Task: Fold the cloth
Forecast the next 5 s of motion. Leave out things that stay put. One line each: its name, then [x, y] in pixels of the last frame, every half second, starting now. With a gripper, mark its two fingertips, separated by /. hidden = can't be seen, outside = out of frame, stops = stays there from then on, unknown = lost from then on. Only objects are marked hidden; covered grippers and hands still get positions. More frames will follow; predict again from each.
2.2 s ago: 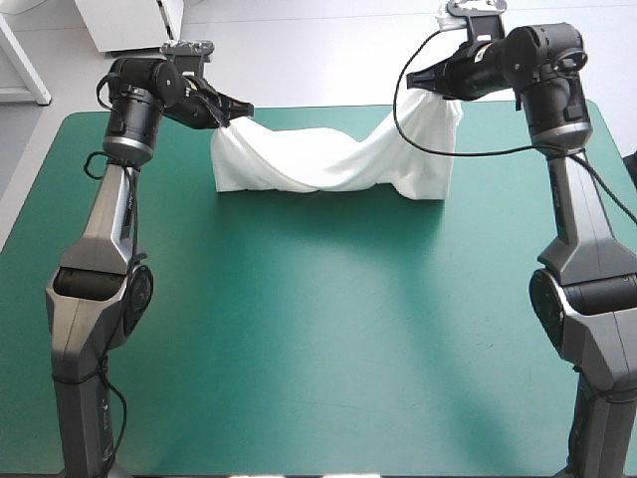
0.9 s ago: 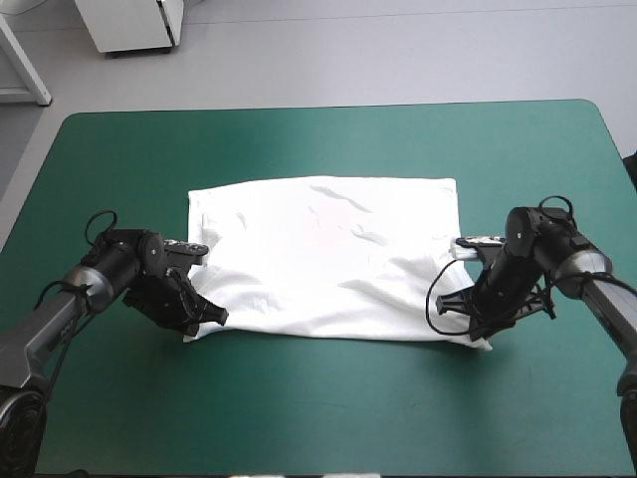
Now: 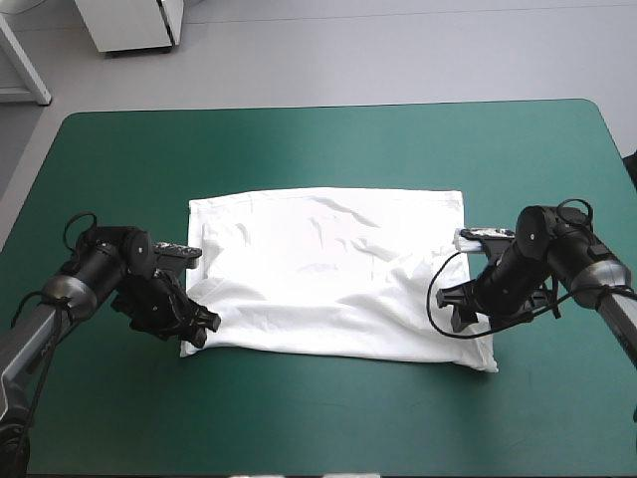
white cloth: [335, 275] [335, 275] [335, 275] [335, 275] [335, 275] [335, 275] [335, 275] [335, 275] [332, 259] [333, 241] [335, 224]
left gripper: [201, 346]/[166, 338] [199, 207]/[183, 238] [187, 188]/[170, 225] [190, 302]/[172, 324] [200, 331]/[179, 348] [201, 345]/[188, 354] [198, 348]/[192, 352] [198, 348]/[192, 352] [201, 301]/[195, 304] [208, 256]/[202, 259] [216, 213]/[210, 216]
right gripper: [456, 330]/[495, 332] [471, 215]/[480, 251] [491, 192]/[498, 234] [496, 191]/[503, 233] [498, 190]/[505, 232] [483, 262]/[489, 293] [469, 333]/[477, 355] [465, 367]/[472, 373] [466, 307]/[472, 310] [461, 254]/[467, 257] [456, 204]/[462, 207]

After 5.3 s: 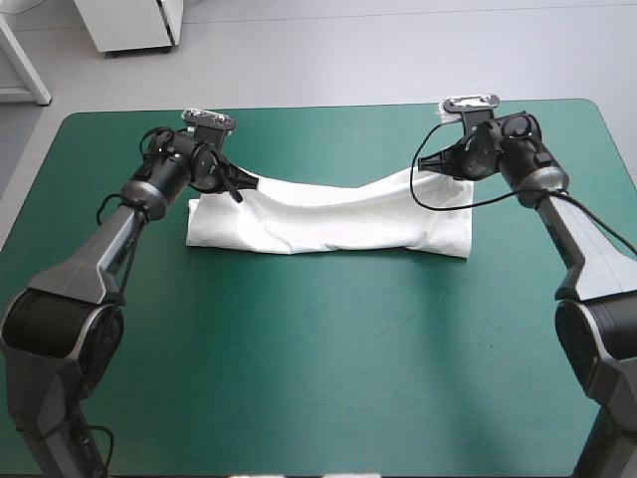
left gripper: [221, 189]/[215, 192] [216, 198]/[208, 200] [225, 193]/[199, 194] [229, 176]/[199, 178] [266, 179]/[240, 180] [313, 216]/[305, 218] [316, 226]/[309, 228] stops
right gripper: [453, 176]/[459, 179] [445, 184]/[453, 186] [440, 186]/[464, 188] [442, 169]/[468, 171] [445, 171]/[472, 172] [450, 171]/[476, 173] [463, 171]/[489, 178] [449, 189]/[476, 199] [430, 204]/[459, 212] [426, 209]/[442, 212] [429, 207]/[436, 209]

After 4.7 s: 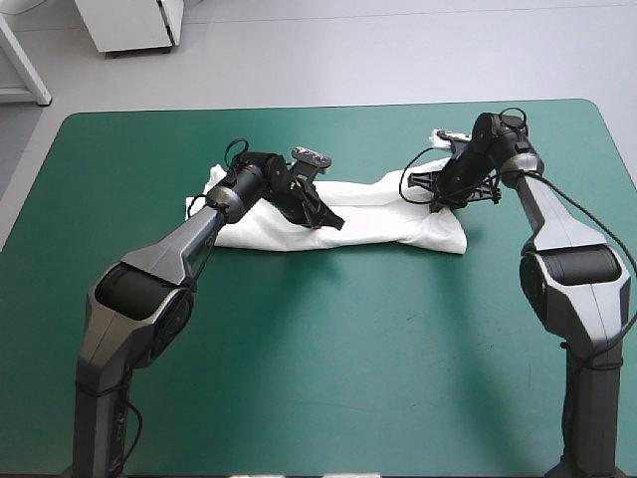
white cloth: [331, 211] [331, 209] [325, 192] [313, 186] [308, 186] [287, 194] [266, 202] [251, 207] [242, 216] stops
left gripper: [317, 226]/[311, 228] [317, 226]/[311, 228] [318, 225]/[311, 227] [318, 224]/[312, 226] [271, 222]/[264, 225] [227, 251]/[222, 256] [194, 276]/[190, 283] [204, 281]/[200, 288] [205, 279]/[201, 286] [207, 276]/[203, 283] [209, 273]/[205, 280]
right gripper: [432, 210]/[438, 211] [427, 205]/[435, 207] [401, 148]/[405, 155] [367, 125]/[369, 134] [357, 129]/[360, 138] [308, 157]/[312, 165] [262, 182]/[266, 188] [234, 190]/[241, 199] [244, 190]/[253, 209] [297, 187]/[304, 204] [306, 203]/[309, 221]

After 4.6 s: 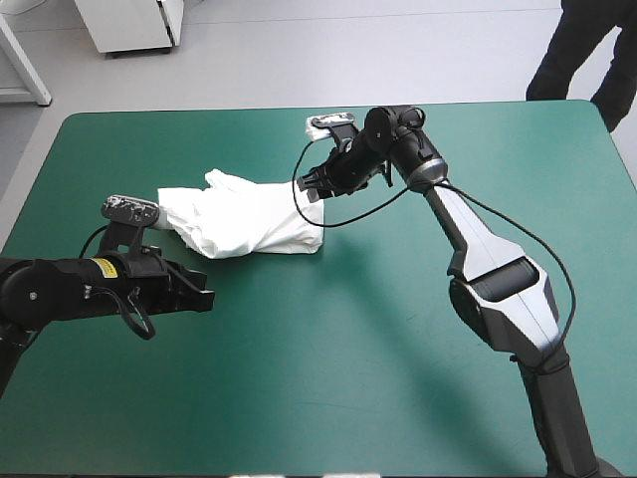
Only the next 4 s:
white cloth: [242, 216] [242, 217] [242, 217] [281, 206] [355, 199] [461, 199] [533, 203] [552, 205] [552, 206]
left gripper: [207, 276]/[203, 283] [209, 273]/[205, 280] [210, 272]/[206, 279] [211, 272]/[207, 279] [212, 267]/[208, 274] [212, 263]/[208, 271] stops
right gripper: [307, 184]/[314, 201] [306, 207]/[309, 226] [311, 219]/[315, 225] [350, 207]/[354, 213] [423, 208]/[429, 212] [533, 219]/[539, 223] [609, 225]/[615, 228] [627, 219]/[635, 223] [624, 214]/[635, 219]

